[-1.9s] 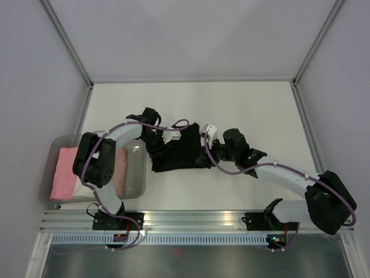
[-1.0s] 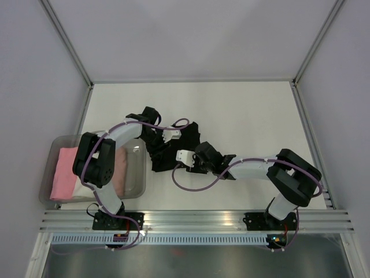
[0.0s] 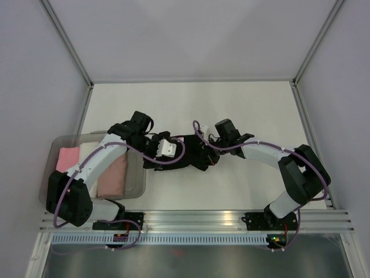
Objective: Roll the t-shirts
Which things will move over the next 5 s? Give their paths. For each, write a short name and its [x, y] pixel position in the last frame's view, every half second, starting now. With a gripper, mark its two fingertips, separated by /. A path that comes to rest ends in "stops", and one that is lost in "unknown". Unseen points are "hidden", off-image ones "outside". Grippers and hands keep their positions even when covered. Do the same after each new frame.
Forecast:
black t-shirt: [180, 152] [182, 153] [184, 162] [183, 168] [179, 168] [179, 168] [177, 166] [176, 166] [178, 165] [183, 161] [183, 160]
robot's left gripper: [167, 148]/[163, 168] [166, 154]/[165, 171] [165, 161]/[165, 161] [163, 175]/[163, 175] [161, 172]/[159, 177] [164, 160]/[162, 172] [166, 168]/[166, 168] [166, 168]/[166, 168] [166, 168]/[166, 168] [171, 162]/[171, 162] [171, 160]/[171, 163]
robot's right gripper: [198, 165]/[198, 165] [197, 164]/[197, 164] [201, 169]/[201, 169] [202, 171]/[203, 171] [207, 157]/[210, 156] [193, 168]/[193, 167] [189, 160]/[191, 158] [191, 146]/[197, 145] [195, 150]/[195, 150] [204, 150]/[208, 150] [202, 148]/[202, 148]

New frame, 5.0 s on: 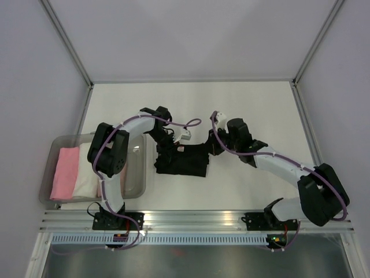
black t-shirt: [183, 160] [181, 160] [182, 157] [183, 156] [184, 154] [185, 153] stops
robot's left gripper: [171, 160]/[171, 163] [167, 153]/[167, 159] [161, 147]/[162, 153] [165, 135]/[164, 145] [166, 149]/[162, 163] [168, 144]/[163, 158] [168, 141]/[163, 154] [166, 149]/[166, 149] [164, 156]/[164, 156] stops
robot's right gripper: [202, 148]/[202, 148] [194, 160]/[194, 160] [196, 158]/[196, 158] [197, 157]/[197, 157] [197, 157]/[197, 157] [197, 156]/[197, 156] [197, 156]/[197, 156] [197, 155]/[201, 152] [196, 169]/[200, 158] [197, 173]/[199, 161] [197, 169]/[199, 161]

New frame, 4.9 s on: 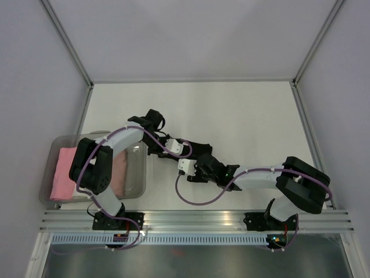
black t-shirt: [187, 151] [183, 156] [183, 162] [185, 160] [185, 158] [186, 158] [186, 158] [185, 156] [184, 154] stops
robot's left gripper: [163, 156]/[163, 156] [161, 158]/[161, 158] [160, 164]/[160, 164] [163, 151]/[161, 160] [186, 139]/[185, 151] [186, 151]/[186, 156] [185, 155]/[185, 155] [184, 155]/[184, 155] [184, 153]/[184, 153] [183, 152]/[183, 152] [177, 142]/[179, 148]
robot's right gripper: [196, 173]/[199, 161] [202, 161]/[202, 161] [204, 166]/[204, 166] [204, 162]/[204, 162] [204, 161]/[204, 161] [205, 160]/[205, 160] [205, 159]/[208, 158] [209, 154]/[219, 155] [203, 151]/[214, 152] [204, 149]/[208, 150] [206, 150]/[206, 150]

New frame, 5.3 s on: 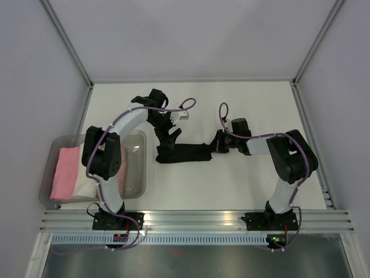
black t-shirt: [183, 153] [185, 154] [186, 155] [187, 156] [186, 157] [186, 157] [186, 158] [182, 154] [181, 149] [180, 147] [178, 144]
robot's left gripper: [169, 135]/[174, 148] [163, 140]/[169, 152] [166, 155]/[166, 156] [162, 149]/[166, 160] [185, 137]/[189, 150] [184, 145]/[188, 154] [186, 156]/[186, 156] [183, 147]/[183, 147] [181, 144]/[181, 144] [179, 144]/[179, 144] [176, 140]/[177, 141]
robot's right gripper: [206, 150]/[206, 150] [208, 152]/[208, 152] [208, 151]/[208, 151] [209, 148]/[209, 148] [208, 148]/[208, 148] [207, 148]/[207, 148] [205, 147]/[209, 147] [211, 139]/[218, 140] [205, 145]/[211, 148] [191, 142]/[197, 146] [192, 140]/[194, 141]

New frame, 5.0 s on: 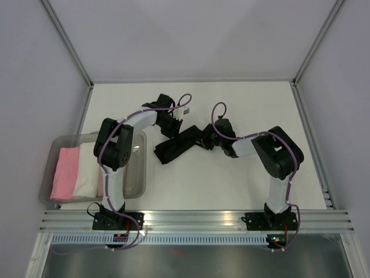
black t-shirt: [179, 144] [177, 142] [178, 141] [180, 142] [179, 142] [179, 143] [175, 146] [168, 135] [133, 134] [118, 149] [119, 159]
robot's left gripper: [177, 141]/[177, 141] [170, 129]/[177, 136] [175, 127]/[178, 145] [176, 135]/[177, 153] [180, 134]/[181, 149] [181, 140]/[181, 142] [176, 144]/[177, 146] [170, 133]/[171, 135] [131, 127]/[133, 128] [114, 148]/[116, 148] [115, 157]/[117, 157]
robot's right gripper: [192, 140]/[194, 142] [192, 139]/[192, 139] [191, 137]/[192, 138] [191, 140]/[191, 141] [190, 141]/[190, 142] [193, 139]/[195, 147] [217, 134]/[221, 141] [219, 136]/[225, 142] [218, 134]/[223, 140] [220, 137]/[226, 143] [221, 137]/[226, 144]

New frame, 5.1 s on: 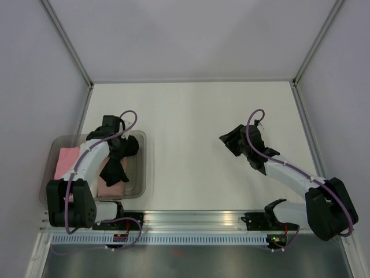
black t-shirt: [120, 160] [130, 161] [134, 164] stops
robot's left gripper: [117, 157]/[119, 158] [128, 158]/[132, 159] [132, 157]/[142, 160] [133, 154]/[143, 156] [127, 149]/[142, 149] [124, 143]/[127, 143] [120, 145]/[123, 145] [128, 144]/[131, 145] [130, 147]/[135, 147] [120, 137]/[127, 138] [135, 140]/[139, 141]

